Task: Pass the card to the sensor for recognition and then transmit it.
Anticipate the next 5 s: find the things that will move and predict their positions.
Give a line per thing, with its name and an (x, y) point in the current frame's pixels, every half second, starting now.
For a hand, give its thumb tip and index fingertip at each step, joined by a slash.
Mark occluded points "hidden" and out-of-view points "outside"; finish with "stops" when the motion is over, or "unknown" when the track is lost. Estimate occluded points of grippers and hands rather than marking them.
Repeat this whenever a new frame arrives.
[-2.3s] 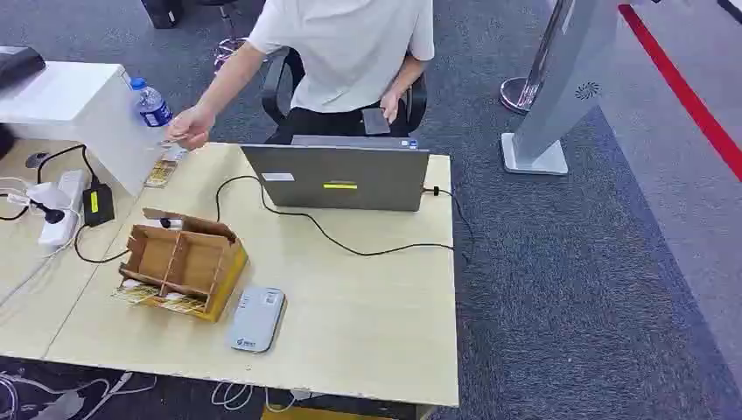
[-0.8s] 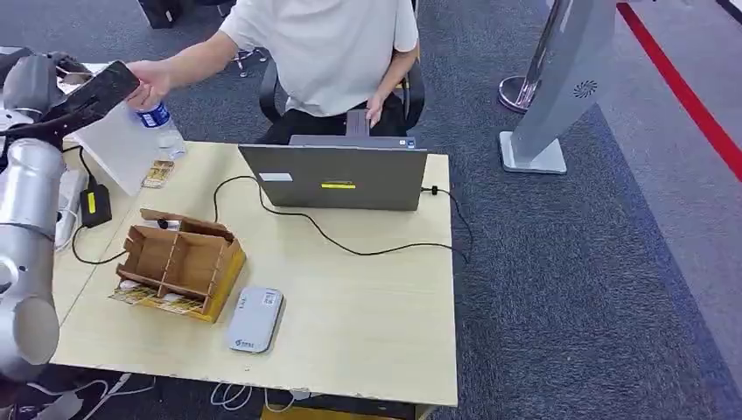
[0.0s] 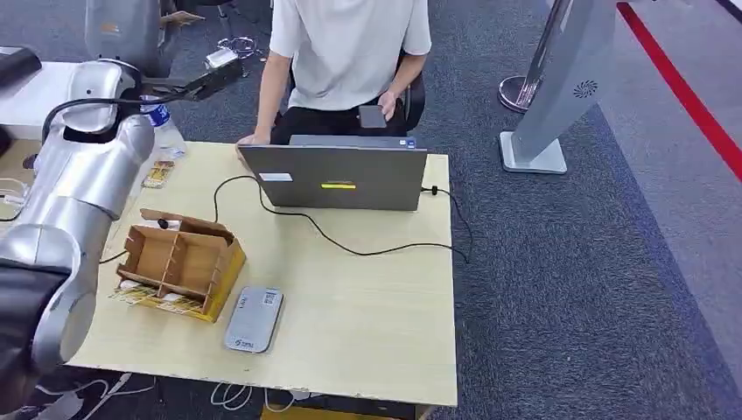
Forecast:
yellow printed card: (179, 19) (208, 102) (238, 195) (246, 283) (232, 304) (234, 305) (255, 312) (245, 294) (260, 154) (213, 67) (222, 107)
five-fingered robot hand: (173, 26)/(168, 9) (200, 109)/(198, 94) (228, 200)/(230, 187) (238, 285)/(245, 271) (227, 305)/(234, 295) (229, 307)/(237, 298) (249, 313)/(260, 302) (240, 302)/(248, 292) (241, 165)/(247, 148) (203, 72)/(203, 46) (219, 122)/(220, 79)
human hand on the left: (253, 152)/(240, 157) (253, 152)/(241, 158) (254, 152)/(241, 159) (254, 152)/(242, 159) (254, 152)/(242, 159) (255, 152)/(243, 159) (255, 152)/(243, 159) (255, 152)/(243, 159) (238, 128)/(226, 133) (209, 72)/(203, 93) (221, 106)/(214, 122)

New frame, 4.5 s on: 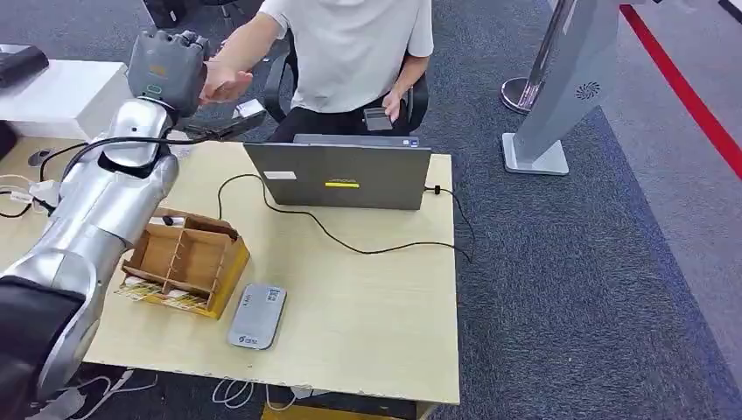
yellow printed card: (213, 67) (222, 107) (231, 146) (234, 156) (236, 159) (237, 162) (238, 162) (238, 162) (238, 162) (240, 163) (252, 168)
yellow printed card: (183, 301) (183, 301) (183, 301) (183, 301) (183, 301) (183, 301) (183, 301) (183, 301) (183, 302) (191, 299) (178, 264)
five-fingered robot hand: (203, 72)/(203, 46) (219, 122)/(220, 79) (236, 171)/(238, 111) (223, 222)/(228, 157) (203, 274)/(212, 208) (183, 325)/(196, 258) (176, 328)/(186, 261) (179, 327)/(188, 262) (181, 313)/(186, 288) (184, 304)/(185, 290) (167, 276)/(167, 260)
human hand on the left: (209, 72)/(203, 93) (221, 106)/(214, 122) (234, 140)/(225, 151) (236, 149)/(226, 158) (234, 150)/(224, 161) (233, 152)/(222, 163) (233, 152)/(221, 164) (233, 152)/(221, 164) (233, 153)/(221, 164) (237, 155)/(225, 164) (239, 158)/(227, 164)

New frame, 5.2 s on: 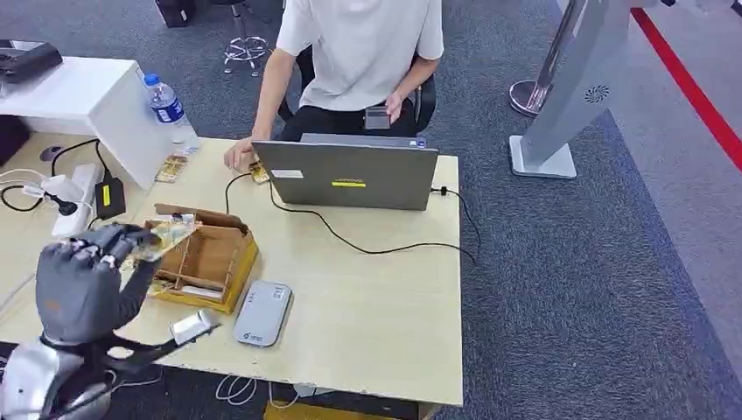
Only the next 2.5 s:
yellow printed card: (165, 239) (169, 93) (193, 116) (206, 141) (202, 158) (208, 168)
five-fingered robot hand: (153, 255)/(153, 238) (160, 103)/(157, 80) (183, 129)/(171, 78) (127, 193)/(114, 147) (48, 162)/(37, 144) (32, 42)/(14, 20)
human hand on the left: (240, 160)/(227, 164) (182, 108)/(192, 132) (183, 107)/(192, 121) (207, 135)/(198, 140) (214, 157)/(187, 152) (220, 164)/(194, 162)

